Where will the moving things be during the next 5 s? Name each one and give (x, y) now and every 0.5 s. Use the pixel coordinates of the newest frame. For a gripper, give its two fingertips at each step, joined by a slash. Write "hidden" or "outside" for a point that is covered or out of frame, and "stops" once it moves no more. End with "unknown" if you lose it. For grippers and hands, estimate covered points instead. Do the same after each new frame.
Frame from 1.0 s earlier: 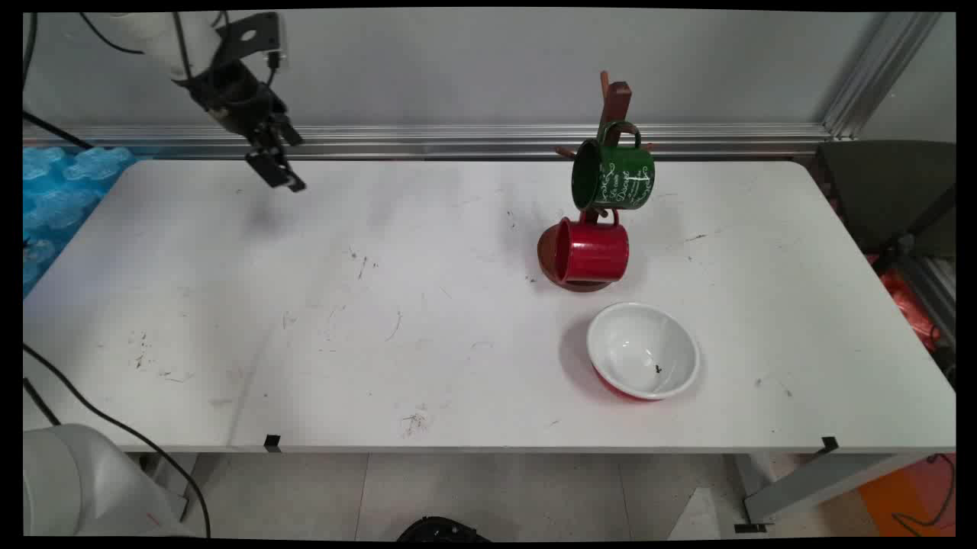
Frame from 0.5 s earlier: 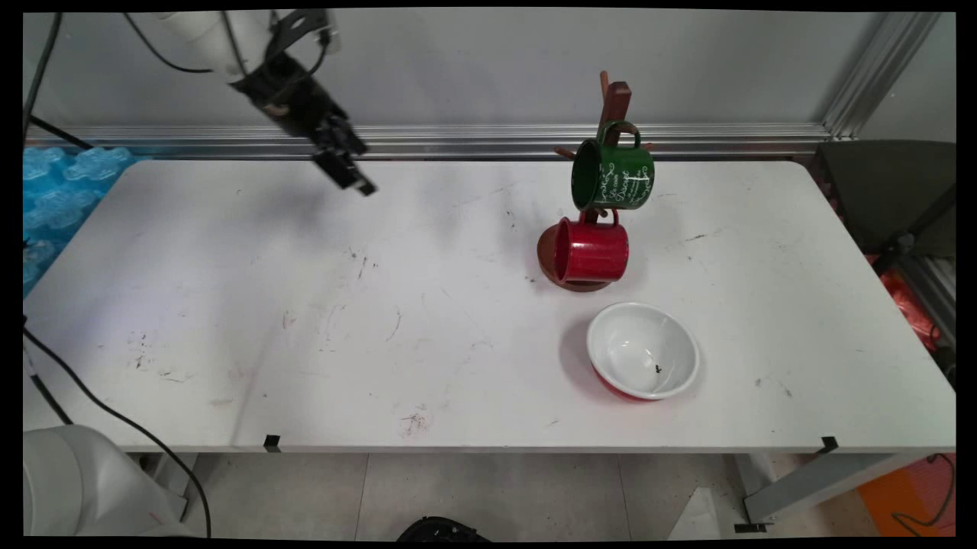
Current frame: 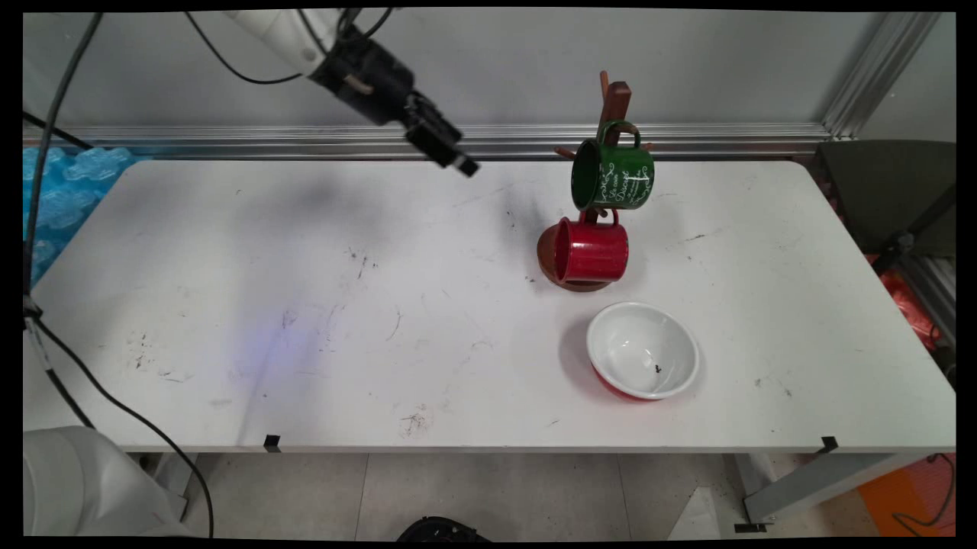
black robot gripper: (472, 169)/(456, 137) (530, 168)/(510, 141) (579, 176)/(556, 151) (604, 194)/(582, 167) (613, 202)/(593, 172) (622, 200)/(601, 171) (622, 195)/(607, 176) (618, 191)/(610, 181) (620, 193)/(614, 185) (623, 196)/(617, 188) (618, 201)/(612, 193)

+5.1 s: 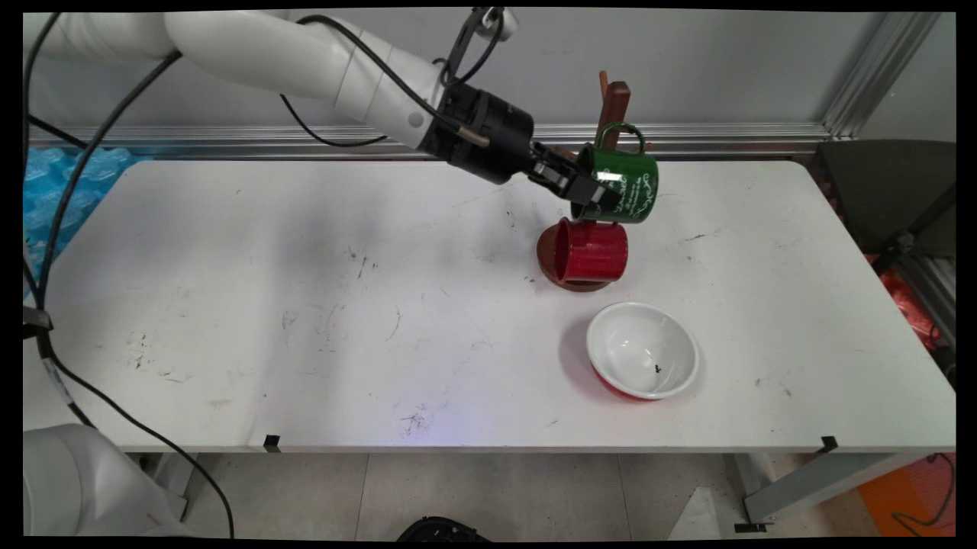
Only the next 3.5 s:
green mug with white lettering: (617, 183) (575, 196) (498, 200) (463, 200) (428, 200) (400, 200) (402, 204) (405, 210)
black robot gripper: (617, 201)/(611, 194) (572, 214)/(567, 206) (493, 218)/(490, 210) (454, 217)/(454, 210) (416, 216)/(418, 210) (385, 216)/(389, 211) (385, 220)/(390, 216) (388, 226)/(392, 221)

